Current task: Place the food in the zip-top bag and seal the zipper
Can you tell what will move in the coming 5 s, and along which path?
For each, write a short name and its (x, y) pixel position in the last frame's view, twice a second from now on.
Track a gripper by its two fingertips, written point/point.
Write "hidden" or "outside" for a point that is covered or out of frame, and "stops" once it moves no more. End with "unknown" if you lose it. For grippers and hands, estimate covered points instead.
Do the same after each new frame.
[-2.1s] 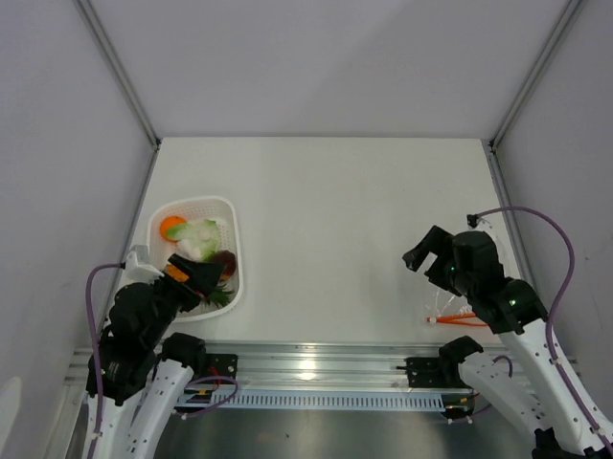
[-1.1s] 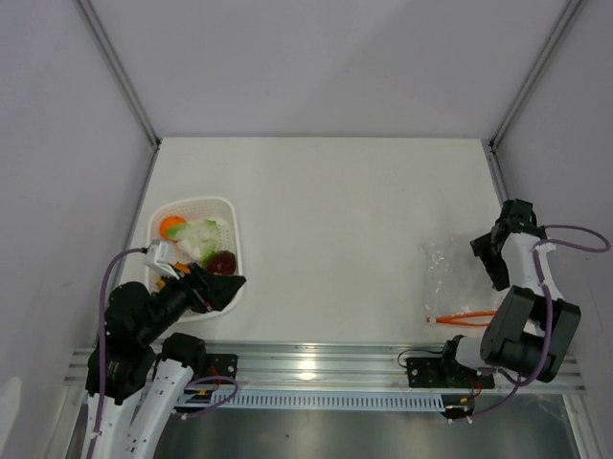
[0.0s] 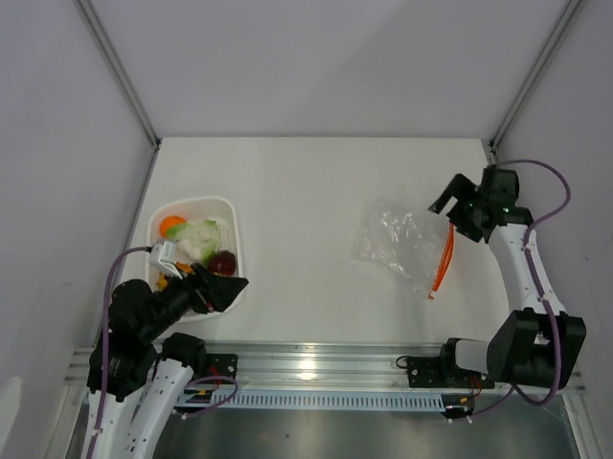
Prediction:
clear zip-top bag with orange zipper: (402, 245) (401, 244) (391, 239) (368, 235) (343, 238) (336, 253) (340, 251) (338, 251) (335, 252) (338, 258) (341, 258)
robot's left gripper: (224, 278)/(246, 278) (232, 277)/(253, 279) (259, 284)/(270, 287) (288, 287)/(301, 294) (308, 268)/(324, 273) (313, 263)/(333, 268) (317, 270)/(336, 275) (317, 271)/(340, 278) (327, 271)/(327, 271) (318, 261)/(318, 261) (317, 257)/(317, 257)
robot's right gripper: (430, 209)/(455, 228) (427, 241)/(447, 263) (422, 233)/(433, 246) (405, 230)/(405, 230) (354, 230)/(354, 230) (338, 244)/(338, 244) (338, 242)/(338, 242) (333, 245)/(333, 245) (329, 247)/(329, 247) (318, 236)/(349, 244) (349, 223)/(380, 235)

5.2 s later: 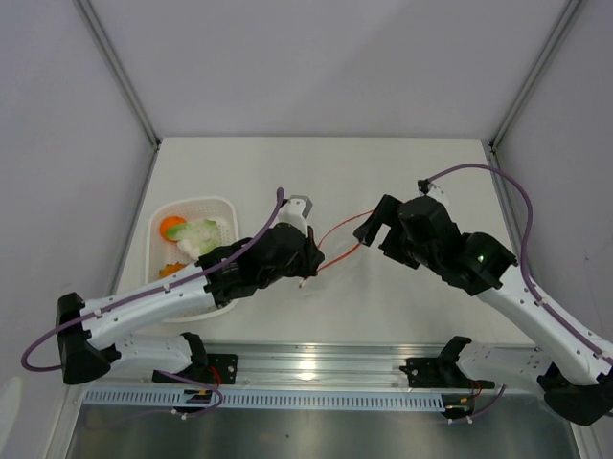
clear zip-top bag with orange zipper: (343, 258) (347, 260) (350, 258) (364, 250) (368, 250) (359, 257) (353, 264) (350, 267) (348, 265) (347, 262) (348, 260)
robot's left gripper: (323, 255)/(323, 255) (332, 250)/(332, 250) (338, 250)/(338, 250) (349, 252)/(349, 252) (352, 270)/(353, 270) (310, 267)/(332, 267) (320, 264)/(325, 264) (326, 262)/(326, 262) (319, 267)/(319, 267) (311, 274)/(311, 274) (298, 274)/(318, 271)
robot's right gripper: (357, 231)/(388, 246) (350, 239)/(380, 254) (362, 248)/(381, 258) (383, 235)/(383, 235) (376, 229)/(376, 229) (352, 238)/(352, 238) (339, 249)/(339, 249) (334, 262)/(347, 259) (353, 260)/(353, 260) (358, 248)/(358, 248) (355, 249)/(355, 249)

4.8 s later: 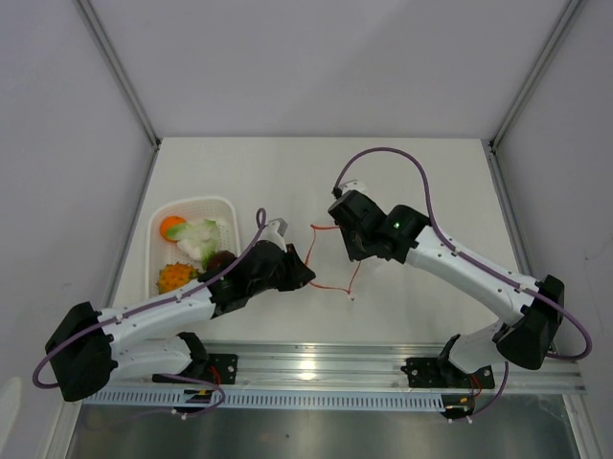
toy pineapple: (190, 285) (190, 285) (190, 285) (190, 285) (190, 285) (190, 286) (191, 287) (191, 275) (203, 243) (270, 242) (309, 262)
robot's left gripper: (308, 274)/(314, 274) (276, 267)/(303, 263) (210, 283)/(236, 262) (192, 299)/(214, 270) (194, 306)/(211, 274) (199, 309)/(211, 279) (205, 307)/(211, 289) (205, 298)/(209, 290) (213, 263)/(218, 258) (289, 268)/(291, 269) (311, 290)/(312, 290)

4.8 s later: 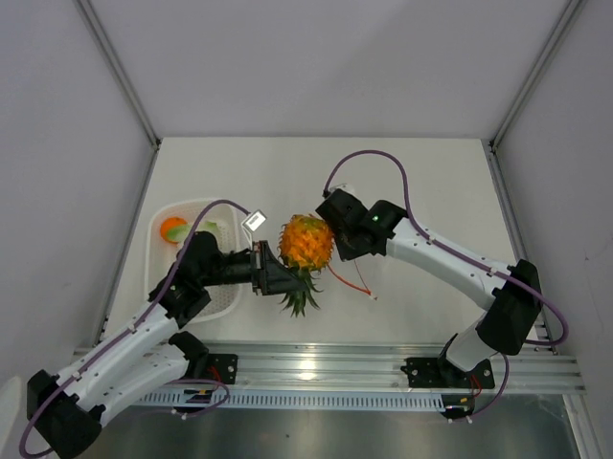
clear zip-top bag with orange zipper: (349, 257) (351, 251) (351, 257) (351, 258) (350, 255) (351, 255) (354, 263) (358, 268) (358, 274) (346, 278) (337, 282)
toy pineapple: (305, 257) (315, 268) (314, 269) (316, 269) (321, 267) (318, 263) (313, 269) (316, 272) (319, 280) (322, 284) (330, 294)
robot's left gripper: (306, 284)/(307, 285) (316, 293)/(316, 294) (318, 297)/(320, 297) (315, 295)/(314, 298) (327, 292)/(326, 295) (322, 292)/(325, 292) (310, 298)/(315, 297) (313, 301)/(319, 301) (314, 311)/(318, 311) (313, 306)/(313, 306) (317, 293)/(317, 293)
robot's right gripper: (349, 251)/(349, 251) (343, 248)/(343, 248) (341, 256)/(341, 256) (345, 254)/(345, 254) (336, 255)/(336, 255) (341, 247)/(341, 247) (338, 256)/(338, 256) (329, 258)/(329, 258) (334, 264)/(334, 264) (336, 269)/(336, 269) (330, 273)/(330, 273)

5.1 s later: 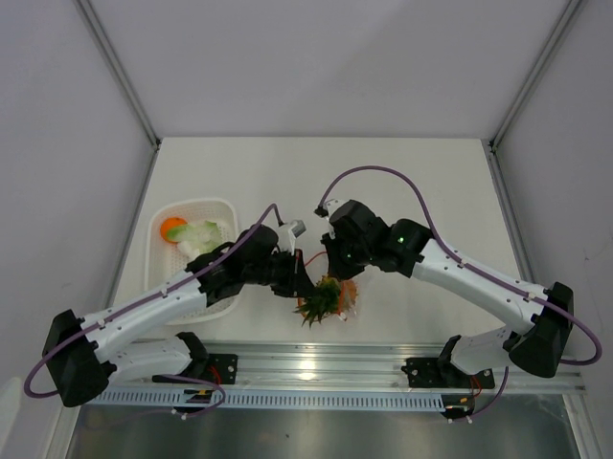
clear zip-top bag with orange zipper: (336, 282) (336, 283) (336, 283) (336, 285) (337, 291) (340, 288) (342, 287) (345, 288) (360, 287) stops
toy pineapple: (330, 296) (330, 296) (331, 296) (332, 295) (335, 294) (338, 292) (338, 290) (343, 289) (358, 283) (363, 281) (363, 281)
robot's left gripper: (317, 293)/(317, 294) (299, 289)/(314, 292) (298, 305)/(299, 305) (308, 307)/(310, 307) (332, 265)/(333, 265) (298, 261)/(320, 263) (297, 296)/(300, 297) (321, 293)/(329, 294) (328, 275)/(333, 275) (315, 275)/(332, 277) (308, 297)/(322, 298)

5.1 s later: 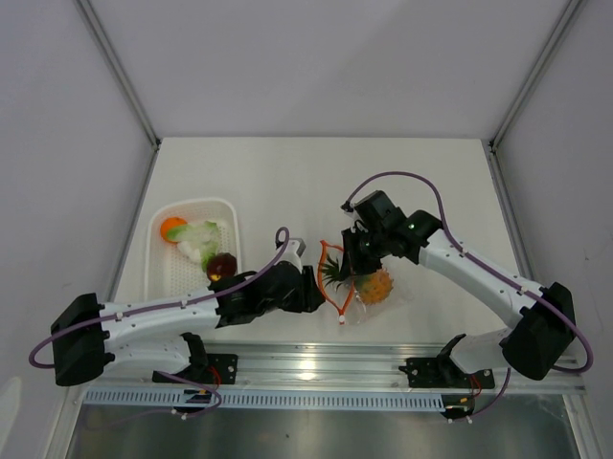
clear zip-top bag with orange zipper: (363, 285) (364, 284) (363, 279) (363, 275) (362, 270) (364, 270) (369, 265) (365, 269) (361, 269) (362, 272) (363, 284)
robot's left gripper: (310, 297)/(324, 298) (318, 295)/(330, 295) (330, 301)/(340, 301) (339, 269)/(339, 269) (328, 253)/(335, 255) (325, 287)/(343, 291) (356, 273)/(356, 273) (344, 283)/(344, 283) (341, 286)/(341, 286) (342, 273)/(342, 273) (340, 295)/(340, 295)
robot's right gripper: (340, 278)/(340, 278) (342, 276)/(342, 276) (343, 276)/(343, 276) (355, 267)/(355, 267) (368, 257)/(368, 257) (366, 258)/(366, 258) (388, 249)/(388, 249) (388, 263)/(388, 263) (387, 275)/(387, 275) (390, 260)/(390, 260) (386, 270)/(393, 269)

